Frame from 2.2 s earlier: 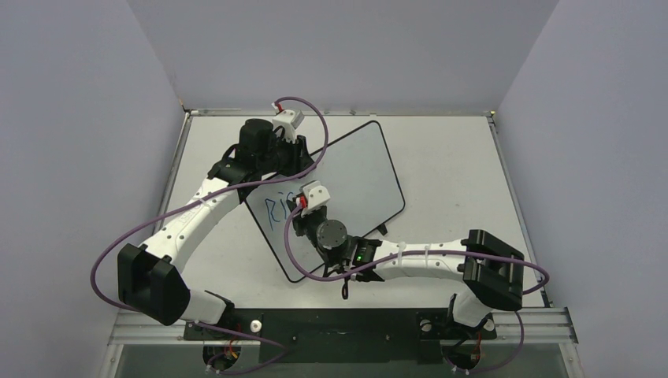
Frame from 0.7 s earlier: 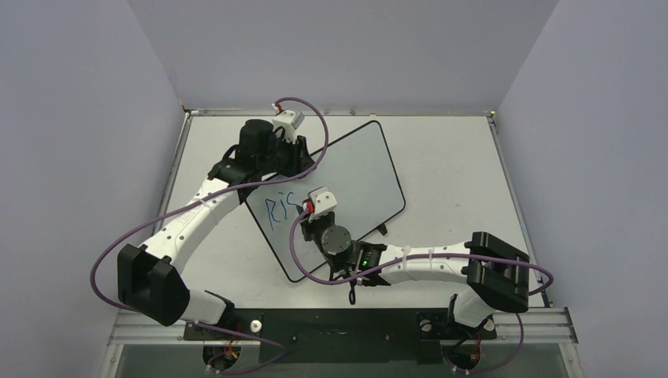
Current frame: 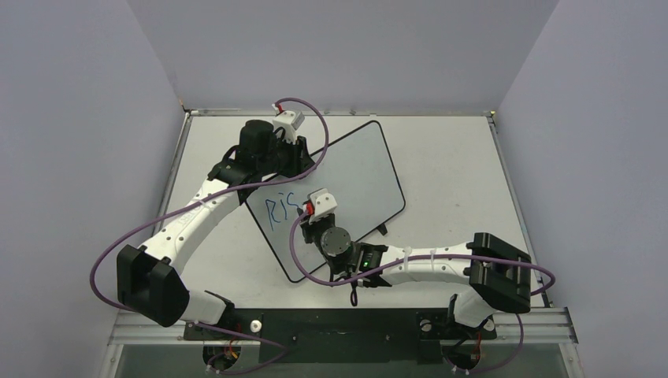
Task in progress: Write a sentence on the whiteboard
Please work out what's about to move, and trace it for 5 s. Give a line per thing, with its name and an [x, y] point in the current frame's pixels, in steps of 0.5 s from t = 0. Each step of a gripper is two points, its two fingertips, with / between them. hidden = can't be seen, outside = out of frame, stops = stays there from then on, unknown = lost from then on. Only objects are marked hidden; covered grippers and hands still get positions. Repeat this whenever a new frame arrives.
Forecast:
blue marker: [304, 214] [302, 217] [301, 219] [308, 212] [314, 206] stops
robot's right gripper: [300, 208]/[301, 208] [297, 211]/[298, 210] [294, 214]/[295, 213] [301, 205]/[303, 204] [309, 195]/[310, 194] [304, 198]/[305, 198] [304, 197]/[305, 196] [306, 195]/[308, 194] [307, 193]/[308, 192] [307, 190]/[308, 189] [301, 194]/[302, 193]

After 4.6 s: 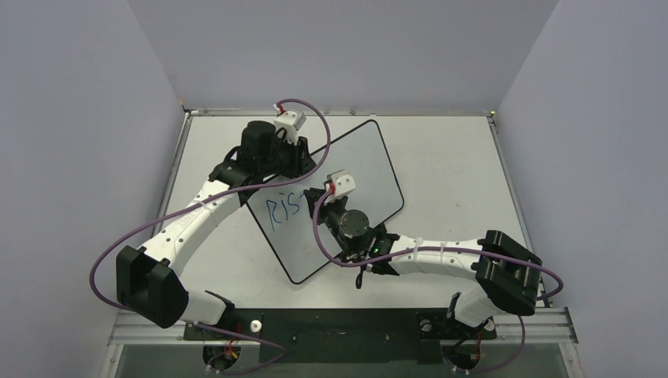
blue marker: [312, 197] [314, 202] [316, 207] [324, 205] [352, 193] [355, 189] [349, 187] [342, 185] [336, 186] [331, 189] [333, 191]
robot's right gripper: [306, 190]/[307, 190] [301, 195]/[302, 194] [307, 202]/[308, 201] [317, 200]/[318, 199] [344, 183]/[345, 183] [342, 181]/[343, 180] [334, 185]/[335, 184] [333, 178]/[335, 177] [329, 176]/[330, 175] [322, 183]/[323, 182] [325, 187]/[326, 187]

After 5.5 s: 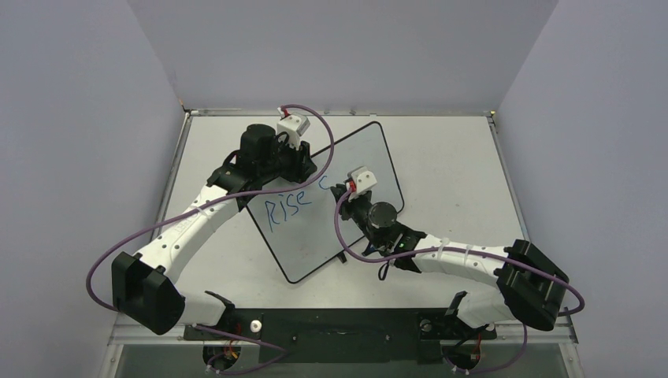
blue marker: [339, 193] [337, 182] [338, 185] [346, 190] [347, 178] [341, 170] [338, 170] [342, 186] [345, 195] [345, 185] [342, 181]
robot's right gripper: [332, 186]/[334, 186] [329, 174]/[330, 174] [332, 178]/[333, 178] [339, 184]/[340, 184] [341, 171]/[342, 171] [333, 162]/[334, 161] [330, 163]/[331, 162] [335, 179]/[337, 178] [337, 193]/[338, 192] [341, 176]/[342, 175] [334, 174]/[336, 173]

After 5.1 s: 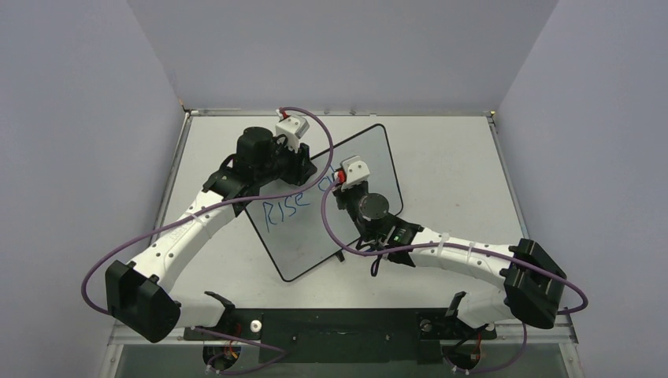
blue marker: [340, 181] [343, 183] [346, 185] [350, 187] [346, 190] [347, 189] [356, 181] [357, 178] [354, 174] [355, 177] [357, 180]
robot's right gripper: [334, 173]/[335, 173] [338, 170]/[339, 170] [343, 175]/[344, 175] [345, 182]/[346, 182] [339, 186]/[340, 186] [336, 189]/[338, 188] [350, 174]/[352, 173] [352, 170]/[354, 169] [350, 167]/[351, 167] [349, 168]/[350, 168] [352, 177]/[353, 176]

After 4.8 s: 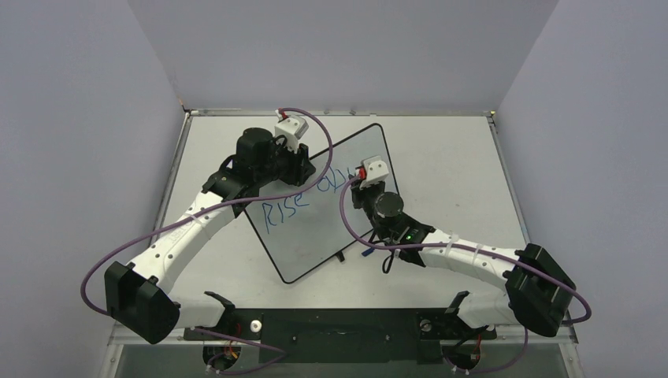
blue marker: [356, 180] [359, 181] [359, 171] [357, 171] [360, 170] [363, 171] [365, 175] [368, 175] [370, 171] [369, 168] [368, 166]
robot's right gripper: [351, 175]/[352, 174] [356, 175]/[357, 175] [354, 164]/[355, 163] [350, 165]/[351, 165] [353, 164]/[354, 164] [356, 164]/[357, 164] [356, 170]/[358, 170] [358, 169]/[359, 168] [364, 167]/[365, 166] [362, 160]/[363, 160] [362, 159]/[363, 159]

